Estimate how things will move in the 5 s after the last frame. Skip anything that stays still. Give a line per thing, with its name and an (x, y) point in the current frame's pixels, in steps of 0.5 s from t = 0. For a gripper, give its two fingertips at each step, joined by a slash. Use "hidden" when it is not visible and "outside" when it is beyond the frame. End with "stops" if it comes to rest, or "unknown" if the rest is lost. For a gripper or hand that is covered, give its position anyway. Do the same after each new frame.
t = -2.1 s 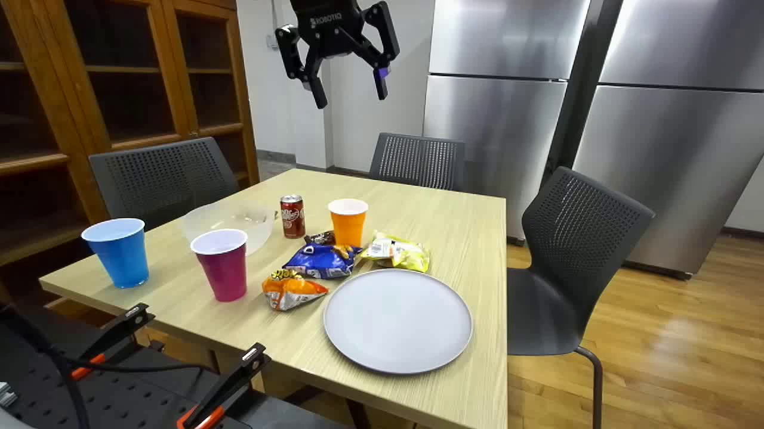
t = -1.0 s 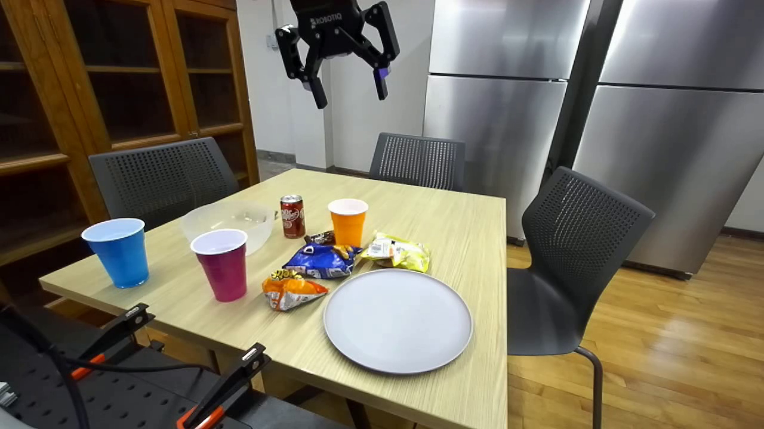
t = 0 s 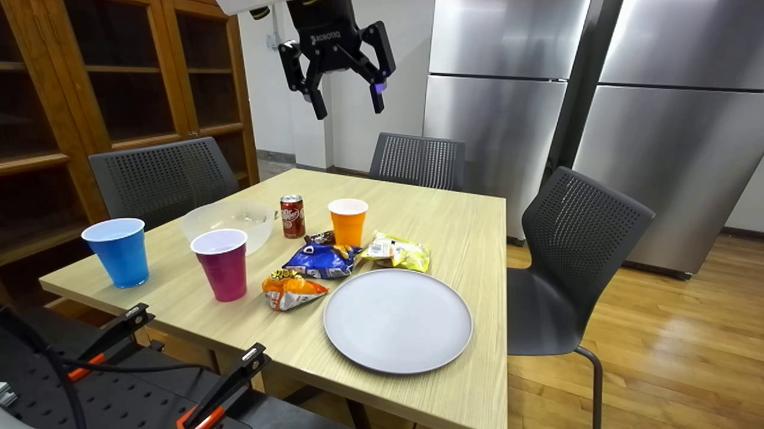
gripper: (379, 110)/(325, 118) (373, 125)/(324, 128) (369, 145)/(328, 142) (371, 161)/(335, 157) (371, 175)/(339, 170) (372, 188)/(343, 182) (372, 201)/(345, 196) (372, 209)/(347, 204) (372, 216)/(349, 211) (372, 220)/(350, 215) (366, 224)/(355, 222)

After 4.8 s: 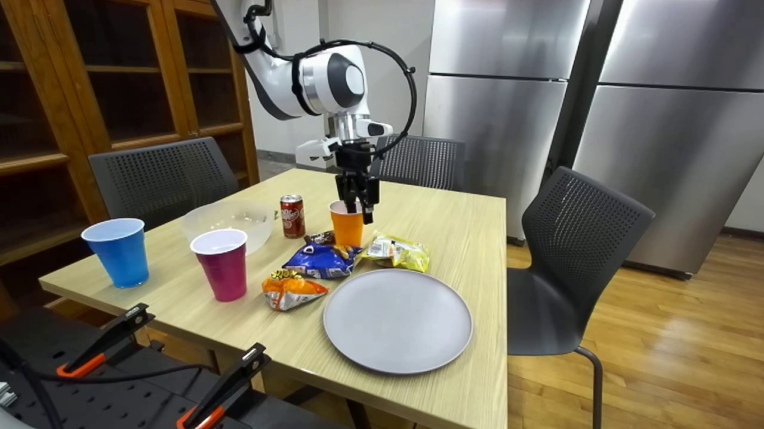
orange plastic cup: (347, 224) (348, 225) (351, 224) (351, 217) (351, 201) (360, 200) (376, 209) (397, 233) (421, 266) (433, 281) (441, 290)
gripper: (369, 223)/(353, 220) (362, 224)/(358, 223) (361, 216)/(359, 216) (360, 206)/(359, 206) (360, 189)/(359, 188) (366, 177)/(365, 177) (383, 189)/(382, 188) (407, 217)/(406, 217) (433, 253)/(431, 252) (442, 275)/(441, 274) (449, 277)/(448, 276)

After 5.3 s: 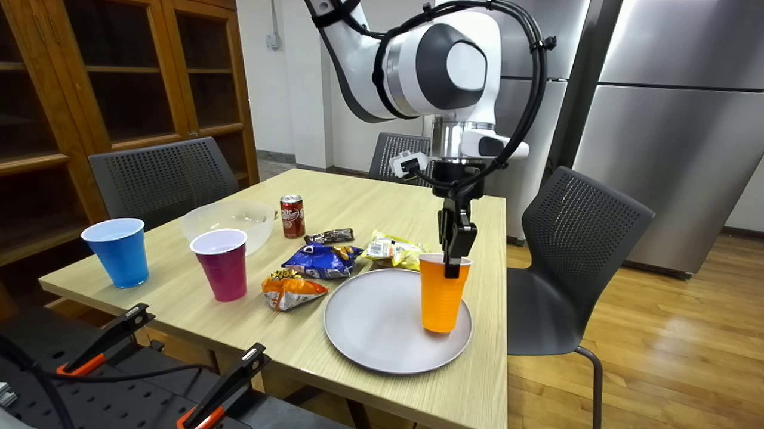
orange plastic cup: (443, 291) (450, 290) (448, 288) (448, 292) (448, 297) (437, 295) (430, 291) (422, 286) stops
gripper: (452, 279)/(450, 276) (460, 281)/(448, 268) (467, 286)/(452, 270) (461, 293)/(456, 287) (447, 288)/(446, 287) (438, 285)/(437, 284) (432, 283)/(431, 282) (422, 279)/(421, 277) (419, 280)/(417, 277) (429, 284)/(414, 267) (445, 267)/(417, 244)

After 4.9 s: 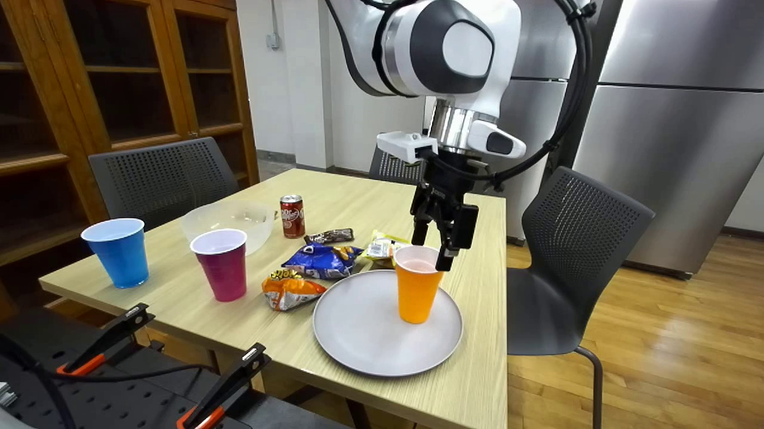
gripper: (444, 271)/(417, 248) (446, 232)/(413, 213) (425, 203)/(389, 191) (425, 203)/(389, 191) (408, 207)/(378, 192) (390, 208)/(368, 190) (393, 207)/(380, 189) (400, 218)/(392, 201) (401, 232)/(395, 216) (401, 242)/(396, 227) (401, 249)/(397, 236)

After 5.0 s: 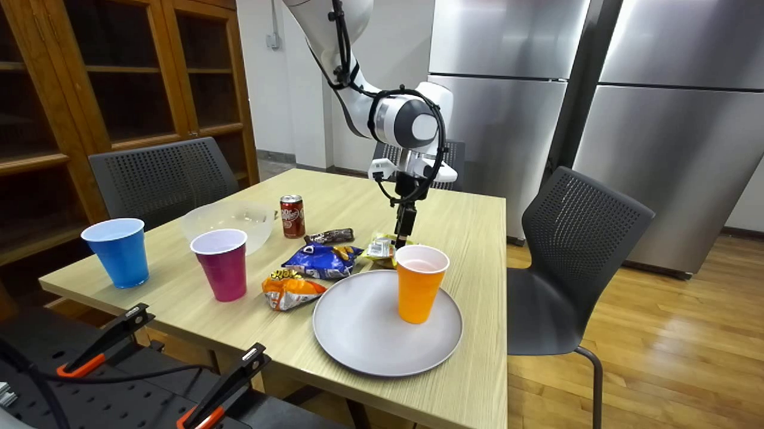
yellow chip bag: (395, 253) (395, 249) (397, 244) (399, 239) (397, 220) (385, 204) (363, 195) (341, 187) (315, 186) (287, 189) (260, 193)
gripper: (401, 249)/(397, 236) (399, 248)/(398, 243) (401, 241)/(401, 241) (402, 236)/(402, 236) (402, 214)/(402, 214) (389, 197)/(389, 197) (368, 185)/(368, 185) (342, 179)/(342, 179) (317, 177)/(317, 177) (287, 180)/(286, 180) (261, 185)/(261, 185)

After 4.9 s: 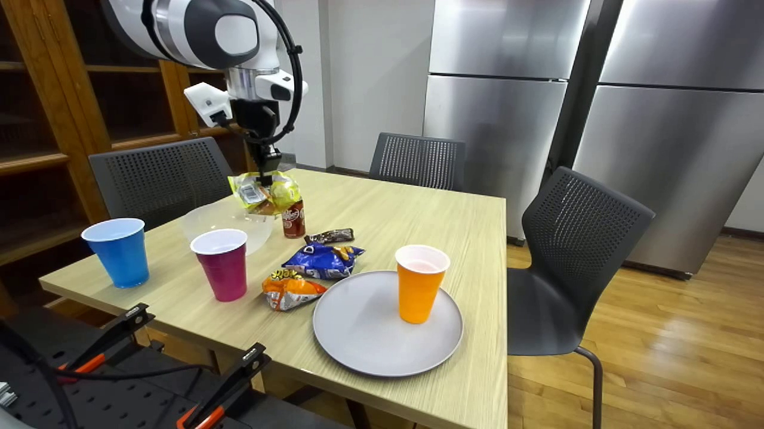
yellow chip bag: (266, 193) (245, 195) (224, 199) (222, 205) (222, 211) (231, 220) (236, 231) stops
gripper: (267, 184)/(267, 184) (247, 185)/(247, 185) (228, 190)/(228, 190) (220, 197)/(220, 197) (225, 202)/(225, 202) (236, 212)/(236, 212) (241, 223)/(241, 223) (241, 227)/(236, 225) (247, 219)/(229, 210) (260, 201)/(238, 188) (285, 194)/(264, 180)

